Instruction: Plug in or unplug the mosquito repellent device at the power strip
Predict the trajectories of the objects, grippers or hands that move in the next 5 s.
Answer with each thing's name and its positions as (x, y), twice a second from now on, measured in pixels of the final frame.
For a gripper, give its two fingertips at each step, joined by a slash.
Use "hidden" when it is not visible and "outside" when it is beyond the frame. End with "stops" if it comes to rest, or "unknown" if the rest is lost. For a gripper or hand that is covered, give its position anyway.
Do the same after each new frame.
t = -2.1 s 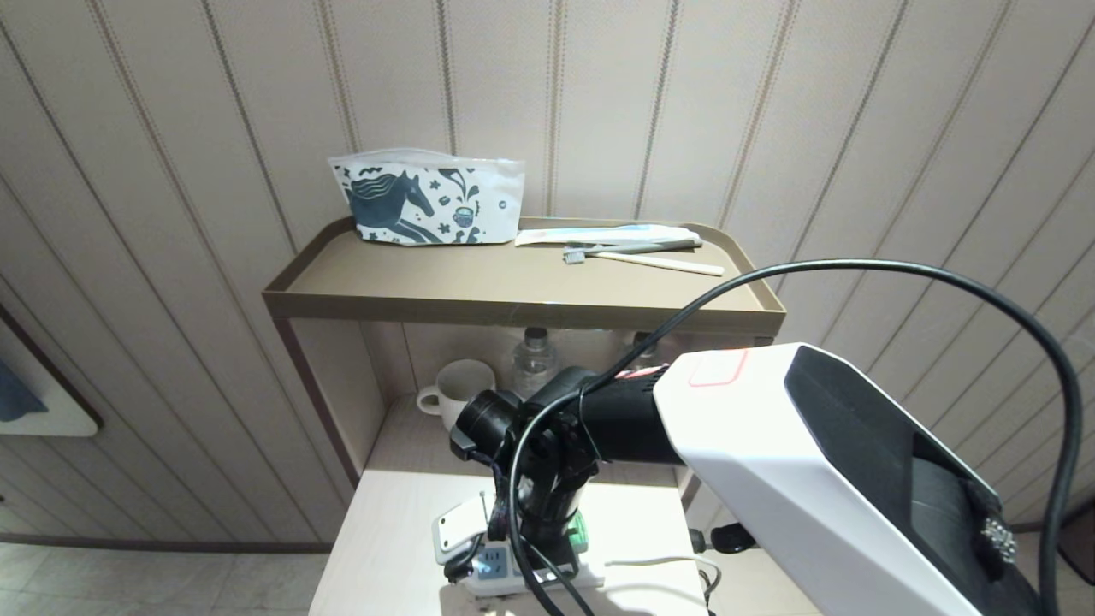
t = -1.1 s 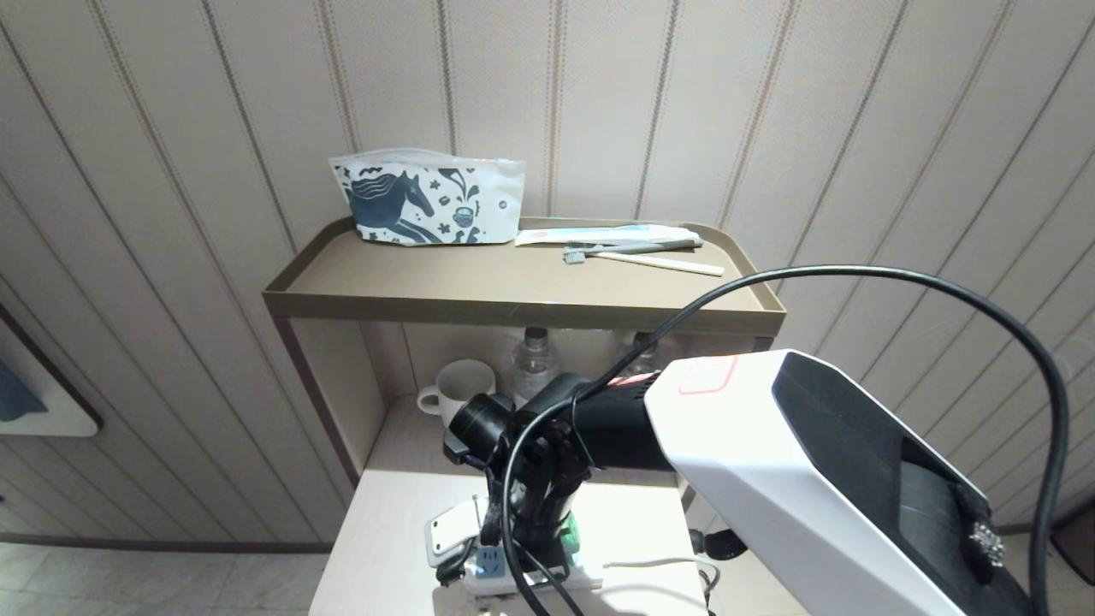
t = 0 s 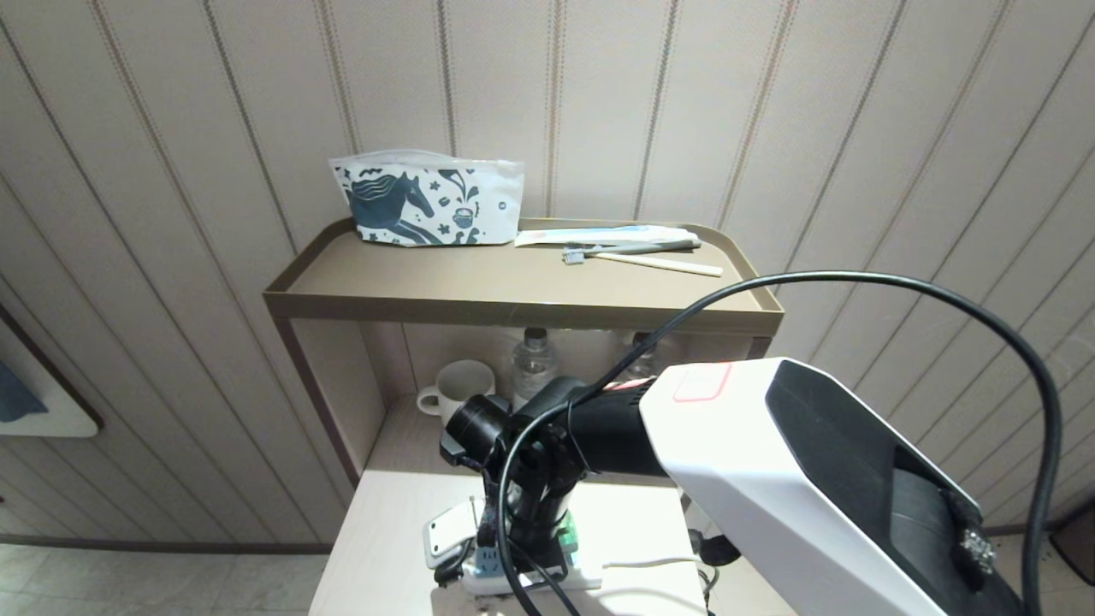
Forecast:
green and white mosquito repellent device: (539, 541) (534, 541) (534, 541) (532, 541) (535, 539) (540, 534) (542, 532) (547, 529) (552, 524) stops
white power strip: (532, 566) (531, 566) (530, 566) (530, 566) (532, 563) (534, 558) (535, 556) (540, 554) (546, 551) stops
robot's right gripper: (527, 592)/(515, 543) (522, 595)/(510, 545) (526, 595)/(515, 545) (529, 598)/(518, 549) (536, 596)/(525, 548) (543, 585)/(533, 538) (541, 585)/(532, 538) (556, 575)/(543, 528) (558, 568)/(544, 522) (564, 572)/(545, 510) (557, 583)/(536, 505)

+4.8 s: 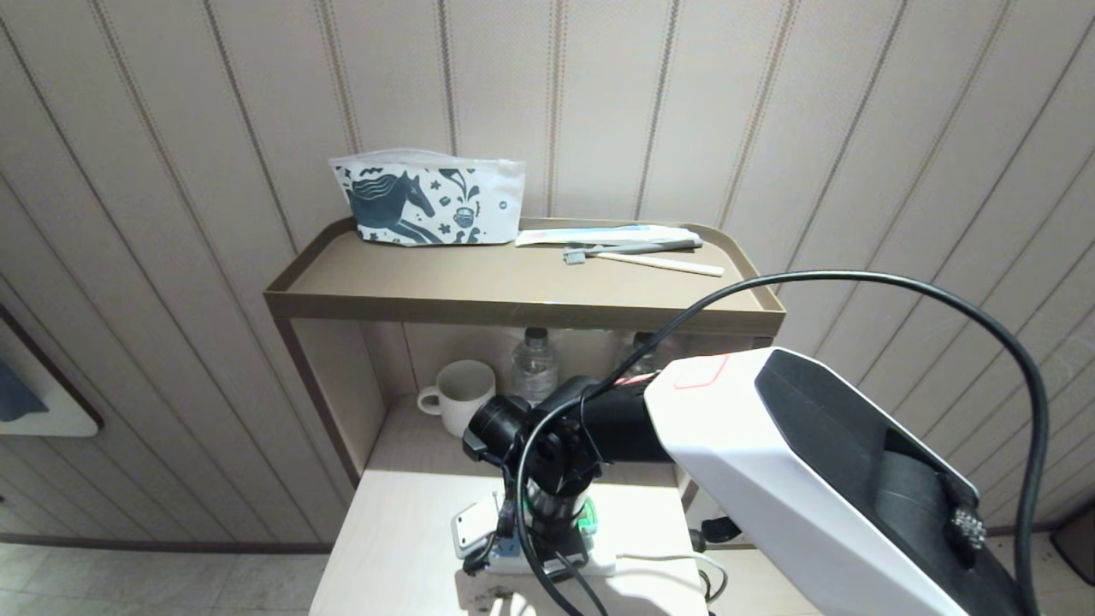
robot's right gripper: (558, 584)/(538, 510) (549, 580)/(527, 499) (544, 585)/(522, 500) (542, 594)/(519, 507) (546, 598)/(523, 510) (544, 598)/(521, 510) (543, 587)/(522, 498) (540, 578)/(519, 489) (536, 561)/(516, 470) (534, 540)/(516, 446) (548, 543)/(528, 444)

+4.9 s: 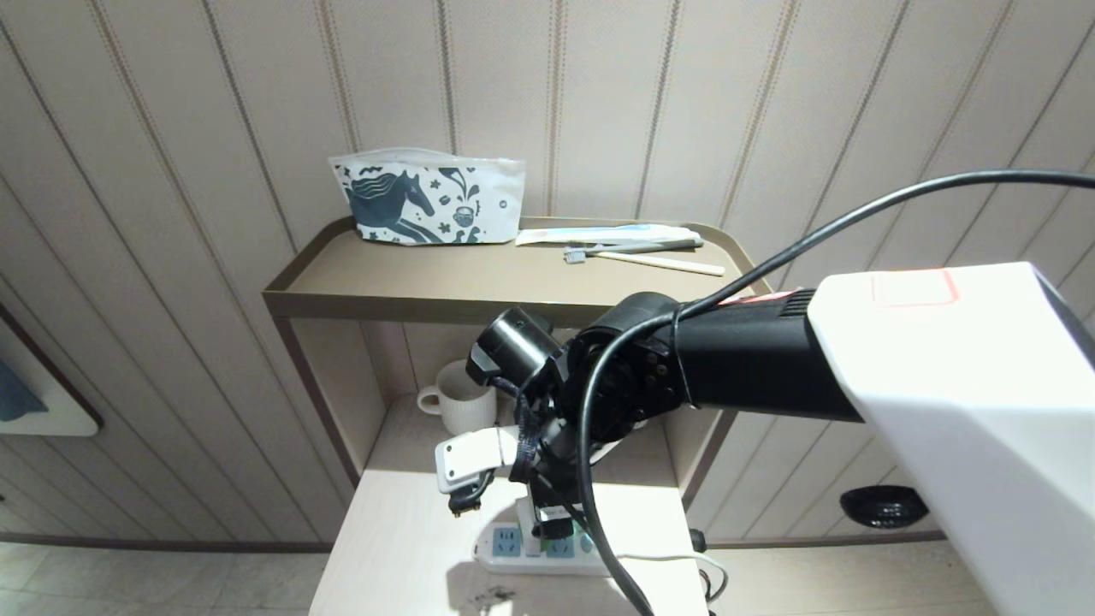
robot's right gripper: (541, 535)/(522, 438) (564, 557)/(539, 452) (594, 567)/(562, 447) (656, 576)/(619, 435) (683, 511)/(666, 373) (725, 441)/(756, 324) (903, 401)/(979, 325) (1087, 452)/outside outside outside outside

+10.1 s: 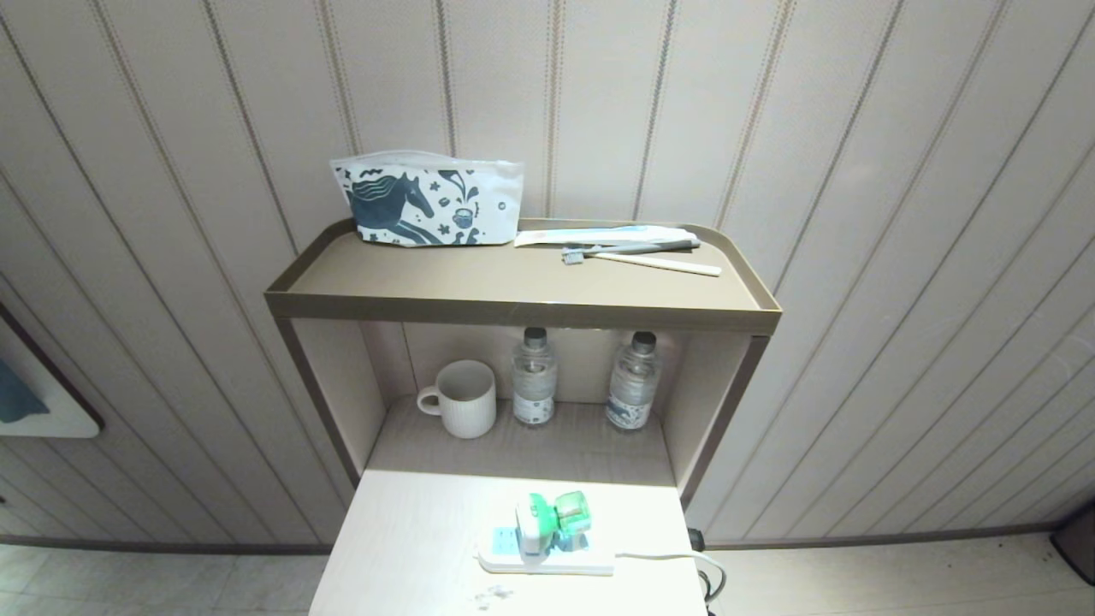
robot's right gripper: outside outside outside (919, 233)/(921, 233) (766, 420)/(768, 416) (734, 566)/(734, 560) outside (597, 595)/(597, 590) (576, 582)/(587, 528) (586, 571)/(607, 486) (662, 568)/(666, 470)

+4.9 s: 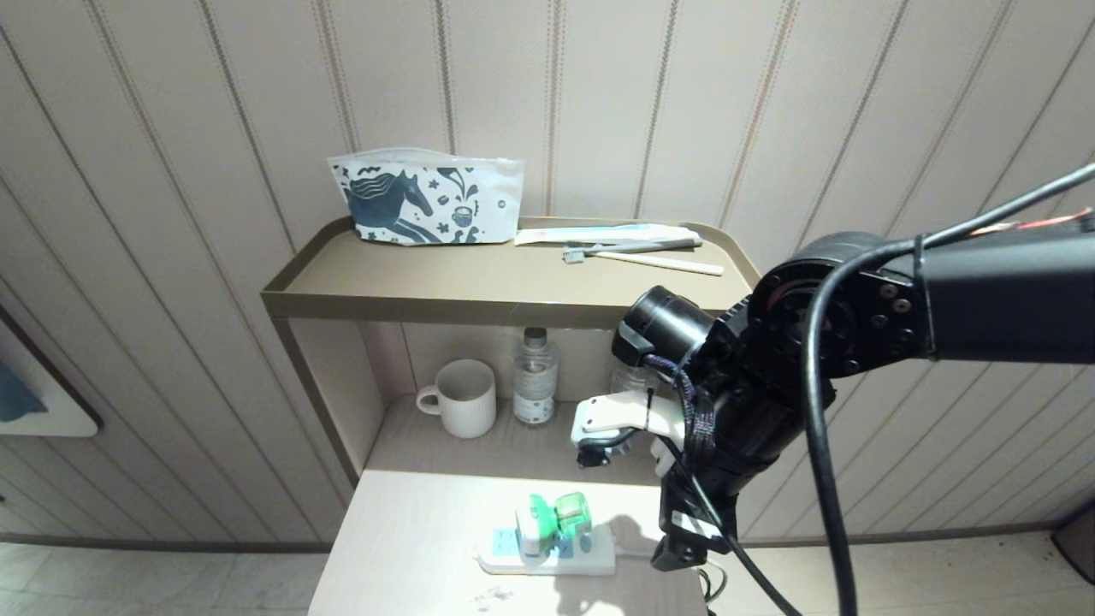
robot's right gripper: (659, 568)/(664, 472) (623, 549)/(633, 451) (598, 543)/(596, 445) (554, 507)/(558, 416) (541, 539)/(542, 443) (583, 569)/(568, 465) (591, 566)/(567, 465) (567, 558)/(548, 464) (564, 559)/(542, 467) (561, 553)/(538, 465) (543, 551)/(523, 464)

